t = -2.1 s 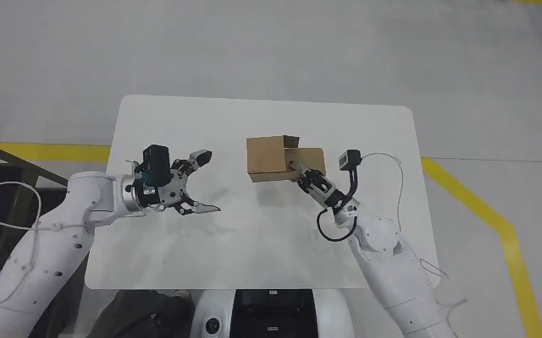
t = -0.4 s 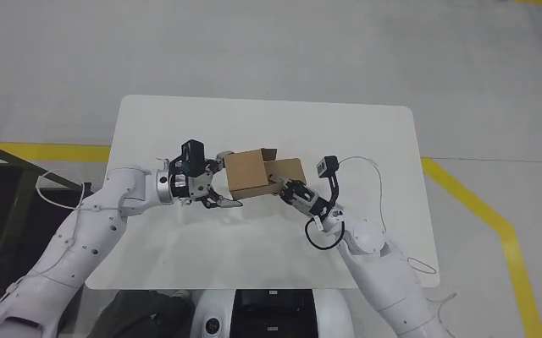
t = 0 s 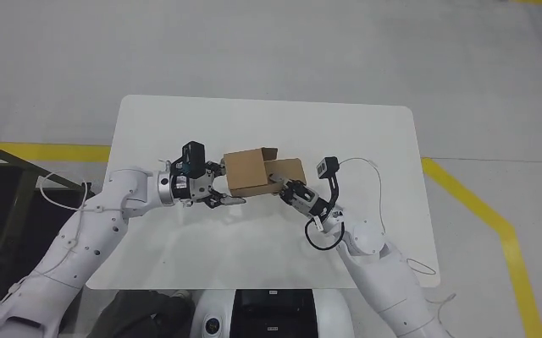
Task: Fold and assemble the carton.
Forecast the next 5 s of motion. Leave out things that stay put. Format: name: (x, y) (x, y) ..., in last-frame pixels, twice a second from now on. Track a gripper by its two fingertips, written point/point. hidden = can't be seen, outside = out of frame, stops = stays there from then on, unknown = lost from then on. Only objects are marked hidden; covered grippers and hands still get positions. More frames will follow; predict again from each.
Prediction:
brown cardboard carton: (259, 172) (260, 172) (256, 171) (254, 178) (261, 191) (263, 206) (264, 214) stops
robot's left gripper: (238, 159)/(244, 205) (241, 164)/(245, 198) (238, 164)/(242, 198) (235, 170)/(238, 204) (242, 180)/(243, 216) (248, 192)/(245, 229) (251, 198)/(246, 235) stops
robot's right gripper: (270, 176)/(270, 176) (269, 175)/(269, 176) (283, 165)/(277, 176) (317, 163)/(317, 164) (283, 187)/(283, 187) (263, 203)/(263, 203) (249, 212)/(249, 212) (241, 212)/(241, 212) (238, 211)/(238, 211) (241, 211)/(241, 211) (236, 211)/(236, 211)

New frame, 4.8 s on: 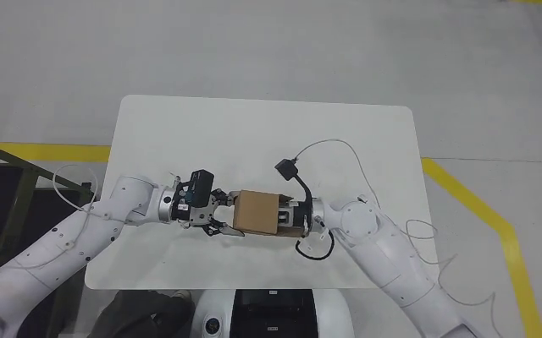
brown cardboard carton: (263, 215) (263, 213) (263, 213) (261, 212) (259, 212) (257, 211) (258, 211) (258, 210) (254, 202) (250, 201) (249, 205)
robot's left gripper: (249, 198)/(244, 236) (249, 198)/(243, 236) (248, 196)/(242, 239) (244, 184)/(234, 245) (238, 181)/(229, 243) (243, 181)/(234, 242) (248, 191)/(242, 236) (247, 193)/(242, 231) (240, 188)/(236, 227) (233, 186)/(229, 224) (229, 187)/(225, 226)
robot's right gripper: (236, 213)/(236, 213) (239, 210)/(239, 209) (239, 210)/(239, 209) (239, 208)/(239, 208) (237, 208)/(237, 208) (235, 209)/(235, 209) (235, 210)/(235, 210) (234, 211)/(236, 207) (238, 206)/(243, 200) (249, 197)/(253, 193) (270, 183)/(270, 183)

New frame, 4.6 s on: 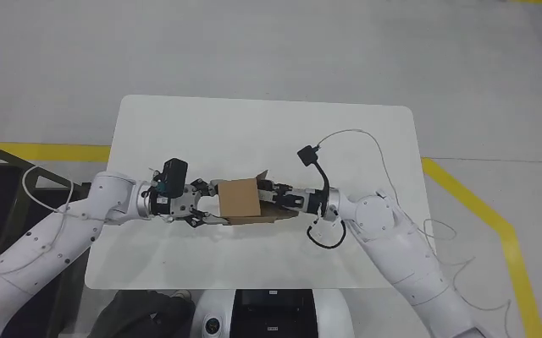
brown cardboard carton: (249, 200) (249, 207) (250, 213) (248, 206) (245, 199) (243, 188) (242, 195) (245, 200) stops
robot's left gripper: (232, 186)/(228, 225) (228, 187)/(224, 227) (229, 196)/(224, 231) (228, 193)/(224, 228) (227, 187)/(224, 222) (220, 171)/(222, 204) (224, 180)/(223, 214) (226, 186)/(224, 221) (222, 184)/(221, 220) (224, 186)/(223, 221) (227, 185)/(227, 218)
robot's right gripper: (253, 194)/(256, 191) (275, 180)/(275, 180) (266, 176)/(266, 176) (256, 191)/(256, 191) (269, 183)/(269, 183) (267, 203)/(267, 203) (261, 196)/(261, 195) (262, 194)/(262, 194) (300, 181)/(300, 181) (277, 185)/(277, 185) (266, 191)/(266, 191)

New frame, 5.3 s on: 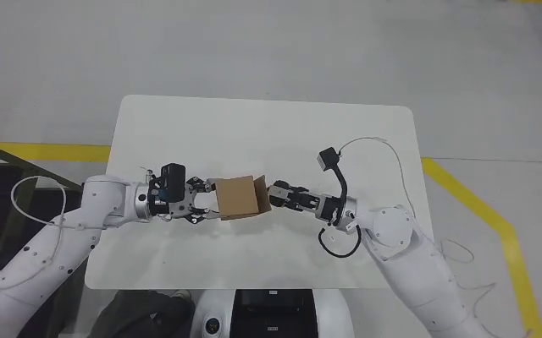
brown cardboard carton: (242, 198) (242, 199) (241, 199) (242, 198) (242, 197) (239, 198) (237, 196) (243, 192) (258, 187) stops
robot's left gripper: (228, 183)/(228, 216) (228, 183)/(228, 217) (228, 184)/(229, 218) (228, 182)/(230, 216) (228, 182)/(229, 216) (229, 182)/(230, 216) (228, 181)/(230, 214) (231, 177)/(233, 207) (251, 172)/(255, 200) (248, 168)/(253, 202) (239, 164)/(246, 211)
robot's right gripper: (268, 189)/(270, 191) (264, 193)/(265, 194) (262, 195)/(262, 195) (263, 191)/(263, 191) (265, 189)/(266, 189) (258, 193)/(259, 194) (258, 189)/(261, 191) (285, 176)/(287, 179) (302, 180)/(297, 176) (309, 186)/(301, 181) (307, 190)/(298, 185)

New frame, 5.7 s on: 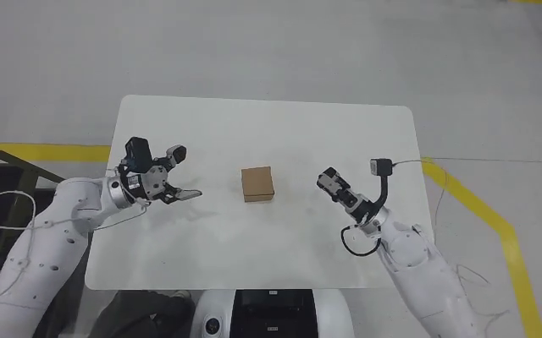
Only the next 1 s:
robot's left gripper: (185, 148)/(201, 197) (156, 132)/(177, 178) (160, 123)/(179, 166)
robot's right gripper: (321, 178)/(320, 172) (347, 166)/(366, 157) (366, 159)/(395, 150)

